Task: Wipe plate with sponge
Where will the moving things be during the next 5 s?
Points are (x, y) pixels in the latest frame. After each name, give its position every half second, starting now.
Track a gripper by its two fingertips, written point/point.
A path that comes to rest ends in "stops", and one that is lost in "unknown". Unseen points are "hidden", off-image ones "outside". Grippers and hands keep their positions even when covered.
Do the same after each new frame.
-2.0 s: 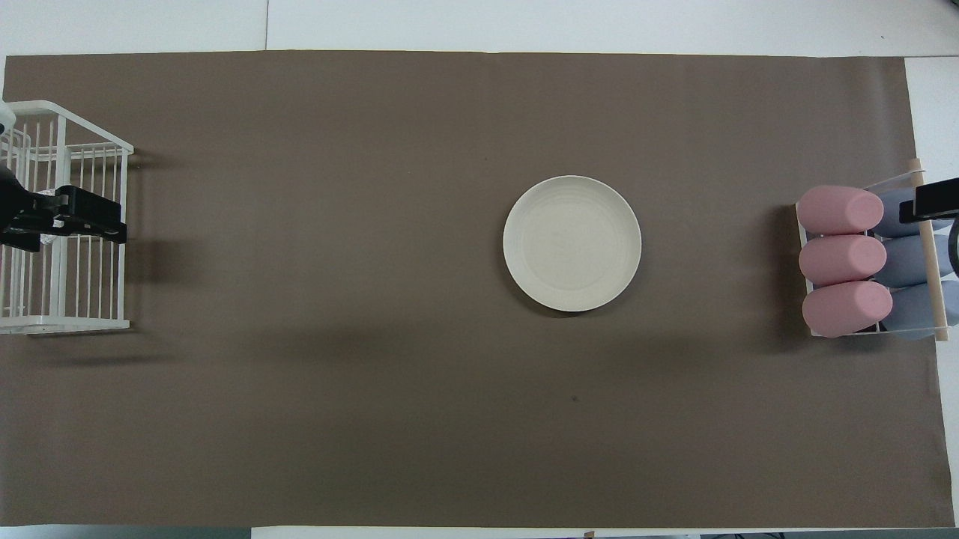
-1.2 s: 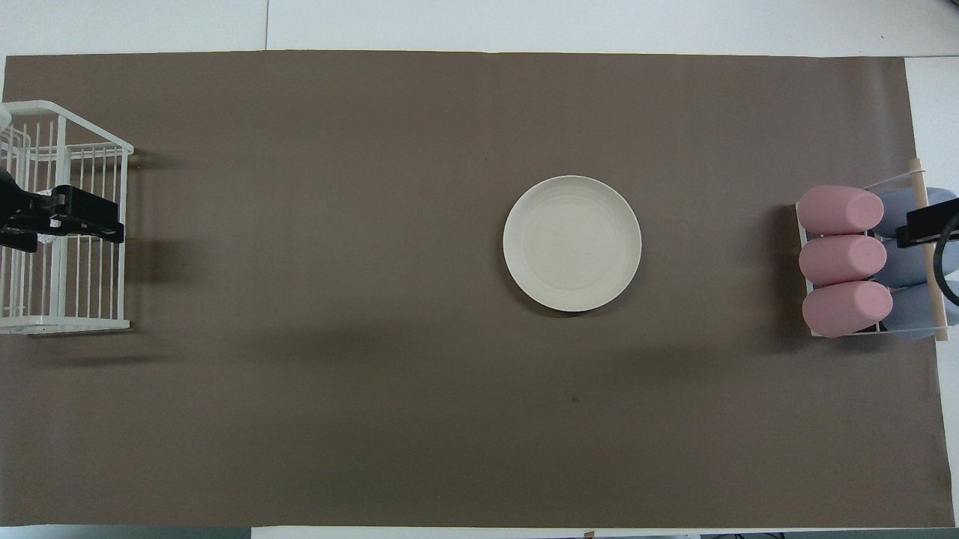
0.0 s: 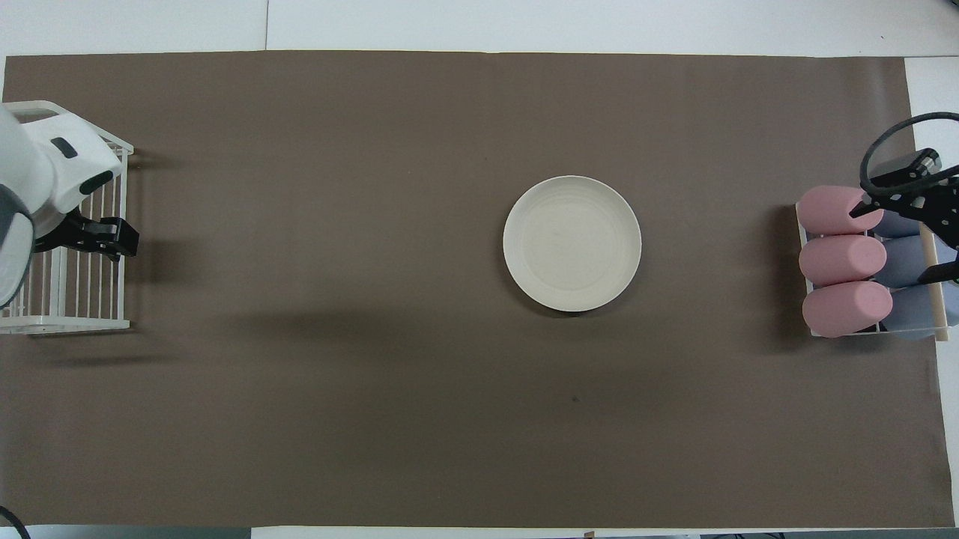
silver mesh sponge: hidden hidden hidden hidden hidden hidden (141, 249) (192, 248) (290, 260) (355, 300) (406, 318)
robot's left gripper: (109, 252)/(20, 245) (106, 232)/(25, 210) (92, 229)/(16, 205) (78, 229)/(19, 216) (49, 225)/(44, 224) (48, 216)/(46, 216) (82, 220)/(79, 220) (159, 236)/(157, 236) (260, 255)/(259, 256) (311, 299)/(311, 300) (367, 324)/(367, 325)
robot's right gripper: (925, 270)/(859, 211) (913, 287)/(866, 213) (864, 292)/(836, 213) (845, 309)/(821, 228) (780, 324)/(760, 242) (703, 317)/(694, 232) (635, 329)/(636, 244) (625, 336)/(627, 252) (615, 347)/(615, 263) (594, 343)/(599, 258) (495, 375)/(504, 292)

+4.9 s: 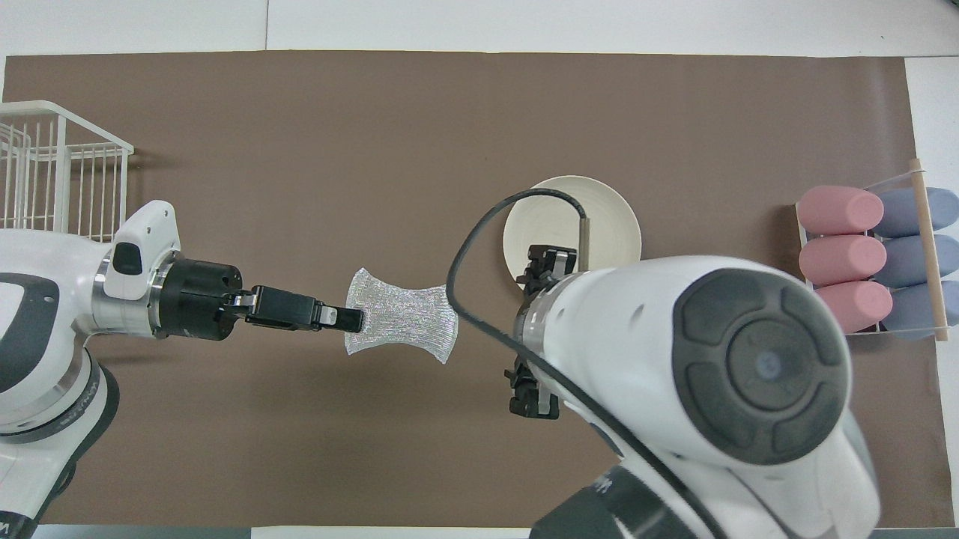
silver mesh sponge: (402, 316) (418, 326) (413, 326) (410, 335) (412, 342) (499, 294) (548, 263) (550, 258) (588, 252) (570, 256) (538, 267)
robot's left gripper: (358, 319)/(358, 319) (374, 329)/(374, 329) (372, 332)/(372, 332) (372, 335)/(373, 335) (374, 338)/(374, 338) (360, 341)/(359, 345) (325, 350)/(310, 348) (278, 357)/(245, 348) (238, 330)/(188, 327) (231, 325)/(180, 324) (230, 320)/(178, 320)
robot's right gripper: (515, 368)/(524, 284) (462, 385)/(471, 305) (445, 386)/(451, 313) (445, 353)/(446, 339) (448, 350)/(448, 342) (541, 298)/(540, 291) (576, 254)/(575, 249) (572, 256)/(571, 251) (612, 243)/(610, 238) (592, 250)/(590, 245) (559, 262)/(557, 258)

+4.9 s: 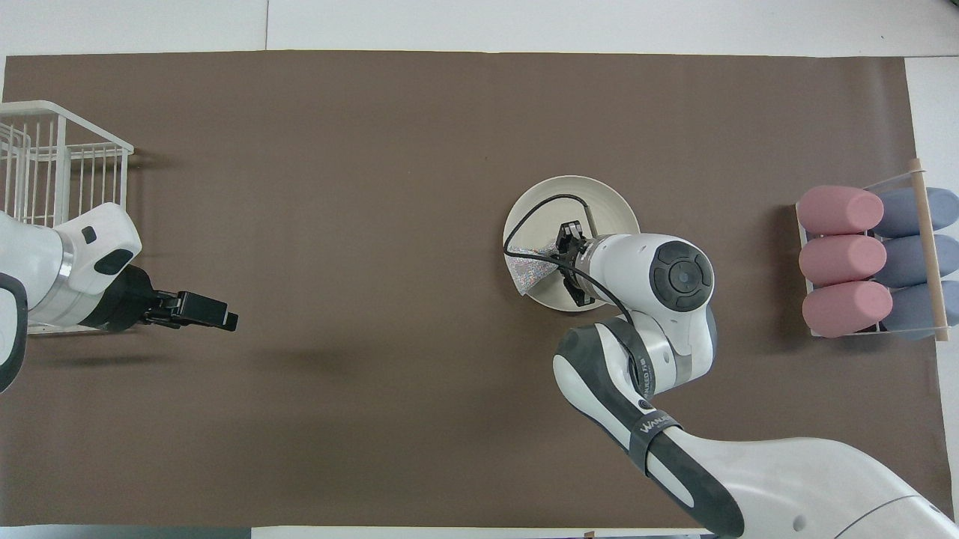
silver mesh sponge: (533, 268) (563, 260) (572, 256) (537, 267) (539, 259) (555, 304) (542, 313) (452, 329) (446, 332) (454, 321) (456, 320)
robot's left gripper: (230, 321)/(178, 320) (230, 318)/(178, 317) (229, 317)/(178, 316) (229, 317)/(177, 316) (234, 317)/(181, 315) (268, 313)/(226, 321) (307, 280)/(292, 309) (412, 269)/(401, 314) (438, 276)/(426, 321) (447, 297)/(443, 309) (447, 302)/(446, 305)
robot's right gripper: (558, 263)/(557, 258) (586, 250)/(585, 246) (597, 247)/(595, 242) (561, 262)/(560, 258) (565, 257)/(564, 252) (590, 295)/(587, 289) (587, 303)/(585, 296) (498, 327)/(497, 320) (494, 329)/(493, 322) (500, 323)/(499, 316) (501, 323)/(499, 315)

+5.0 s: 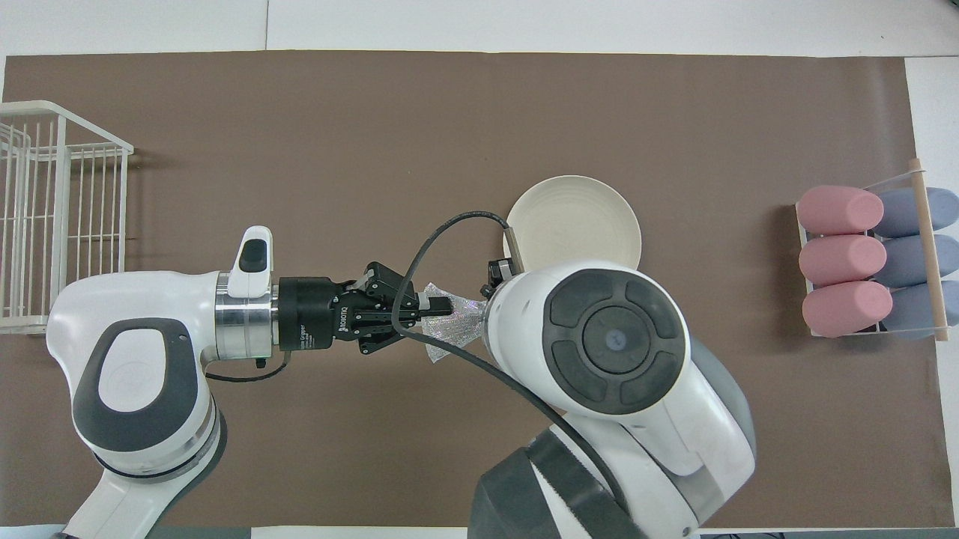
silver mesh sponge: (456, 320) (458, 313) (400, 314) (316, 324) (213, 308) hidden hidden hidden hidden hidden hidden
robot's left gripper: (447, 302)/(446, 305) (433, 294)/(432, 297) (374, 297)/(373, 299) (298, 308)/(296, 310) (205, 288)/(201, 289) (131, 268)/(126, 268) (27, 223)/(21, 222) (4, 197)/outside (34, 209)/(30, 209) (50, 207)/(5, 208) (74, 205)/outside
robot's right gripper: (501, 323)/(499, 315) (566, 317)/(536, 263) (731, 293)/(667, 246) (834, 271)/(758, 248) (847, 262)/(771, 253) (865, 241)/(792, 239) (874, 243)/(800, 242) (907, 249)/(831, 245) stops

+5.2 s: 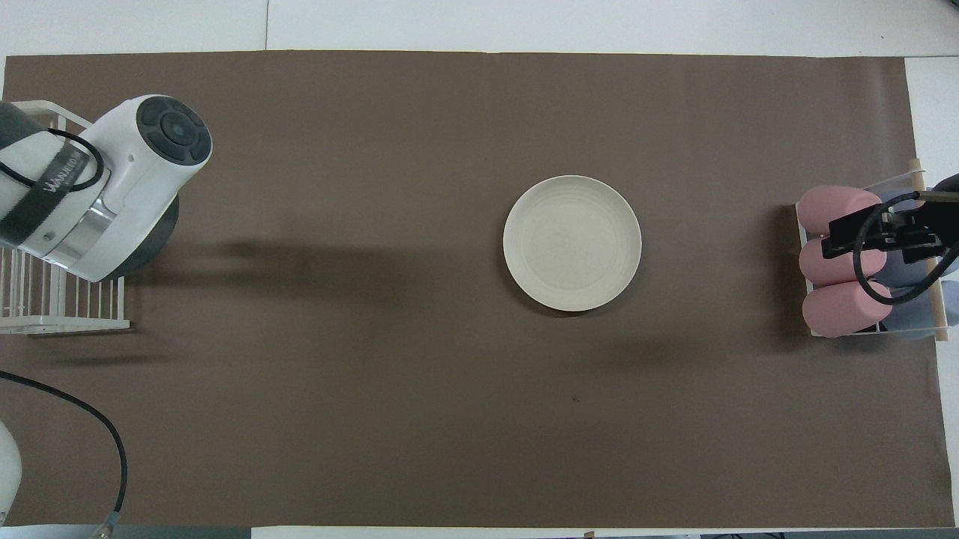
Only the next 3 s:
robot's left gripper: (85, 202)/(5, 209) (129, 199)/(48, 218) (103, 230)/(20, 249) (132, 249)/(51, 265) (133, 252)/(52, 261) (135, 247)/(54, 255) unknown

